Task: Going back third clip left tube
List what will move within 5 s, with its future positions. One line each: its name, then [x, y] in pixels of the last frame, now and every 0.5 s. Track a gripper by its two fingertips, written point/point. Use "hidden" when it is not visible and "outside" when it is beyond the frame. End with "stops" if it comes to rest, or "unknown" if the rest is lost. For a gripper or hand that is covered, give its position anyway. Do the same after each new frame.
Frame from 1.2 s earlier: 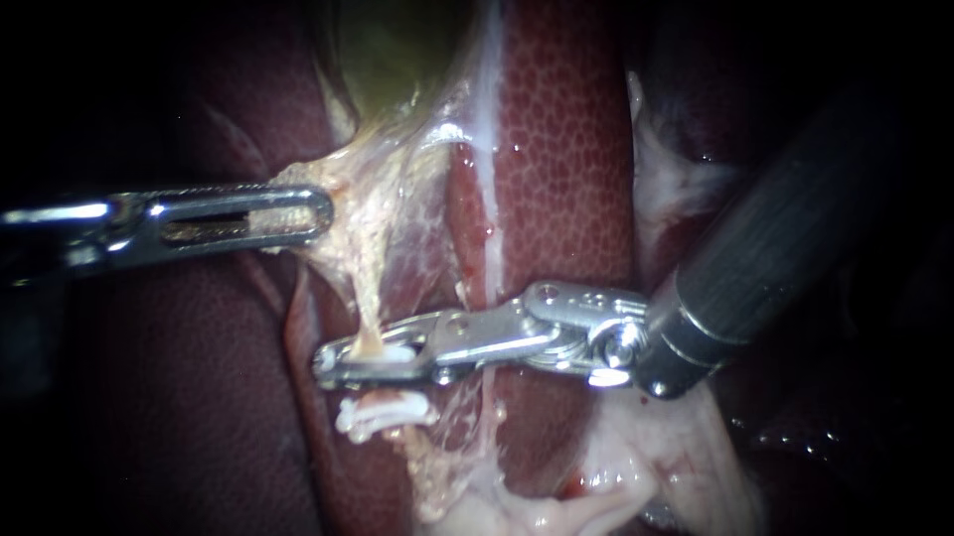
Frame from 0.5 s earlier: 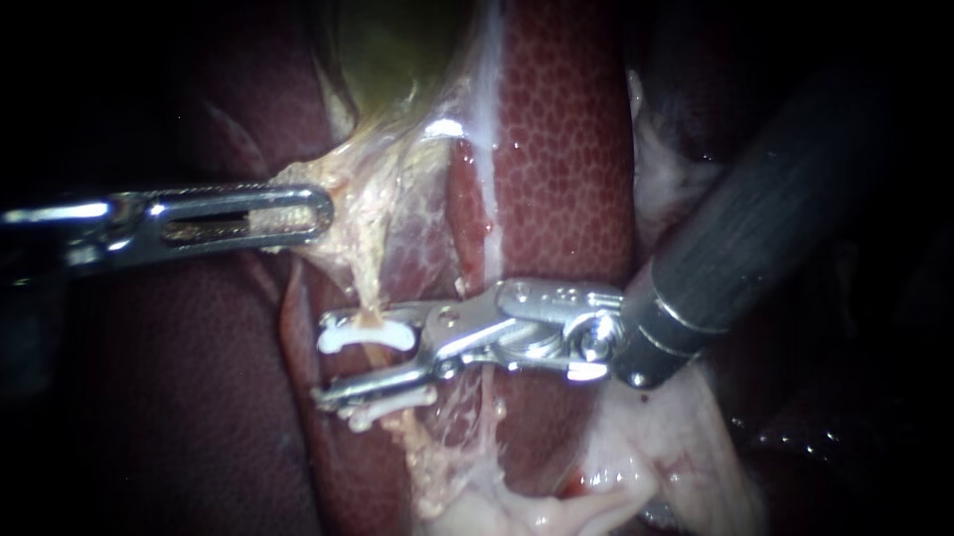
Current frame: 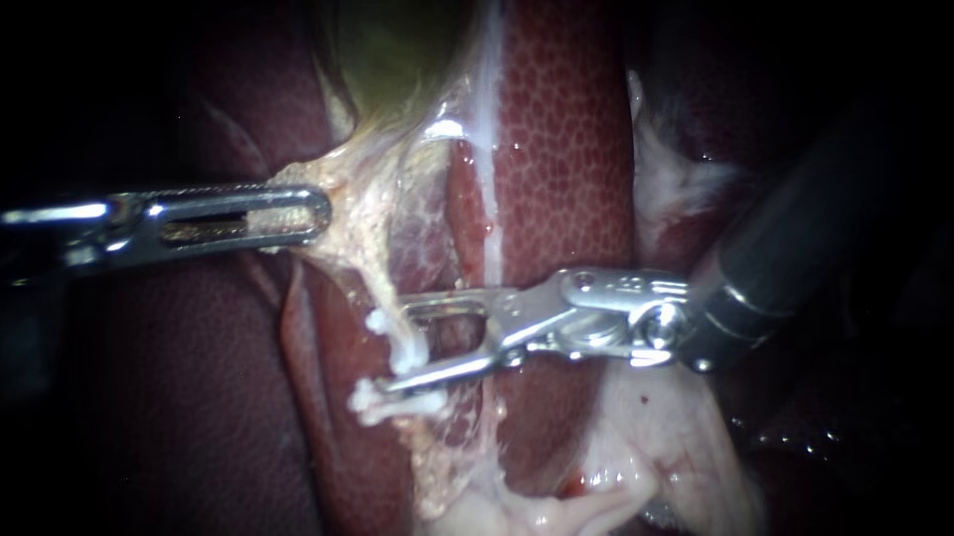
white surgical clip: [398, 341] [395, 342] [392, 343] [394, 345] [377, 348] [377, 347] stops
right gripper: [382, 308]/[373, 390] [446, 294]/[444, 380] [481, 287]/[483, 376] [395, 307]/[394, 396] [365, 313]/[344, 405] [380, 313]/[364, 403] [395, 313]/[384, 401] [399, 315]/[390, 402] [366, 324]/[357, 413] [374, 321]/[363, 412] [431, 303]/[423, 394]

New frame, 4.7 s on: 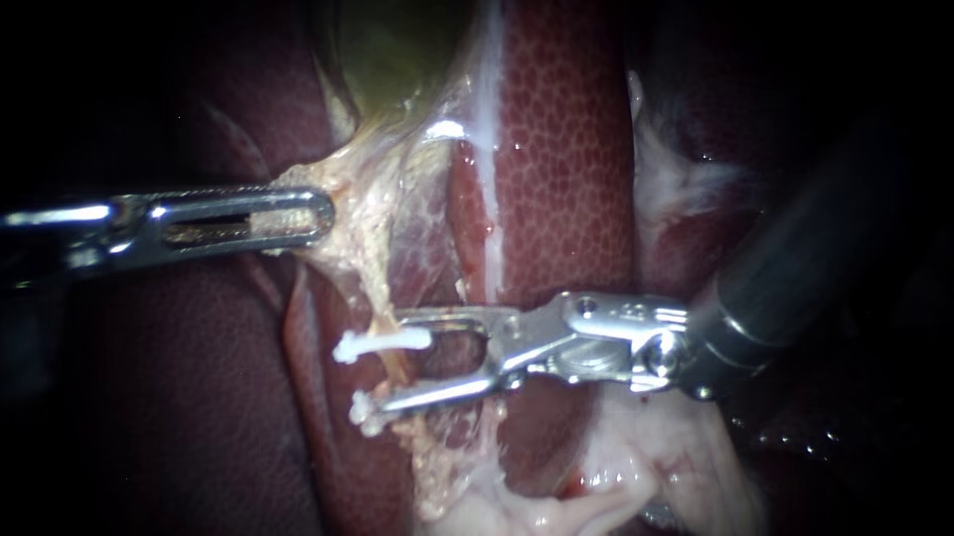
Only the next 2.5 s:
white surgical clip: [383, 344] [383, 343] [383, 341] [396, 339] [412, 337] [428, 335]
pair of white surgical clips: [392, 408] [394, 407] [396, 405] [406, 404] [417, 403] [429, 402]
cystic duct with pale tissue: [382, 319] [382, 319] [382, 319] [394, 318] [410, 317] [426, 316]
left gripper: [335, 214]/[329, 203] [335, 214]/[329, 203] [334, 213]/[328, 203] [358, 218]/[351, 207] [388, 225]/[381, 212] [417, 232]/[410, 218]
right gripper: [388, 317]/[373, 408] [461, 293]/[457, 384] [534, 270]/[542, 361] [553, 265]/[564, 357] [559, 264]/[570, 359] [565, 264]/[576, 360]

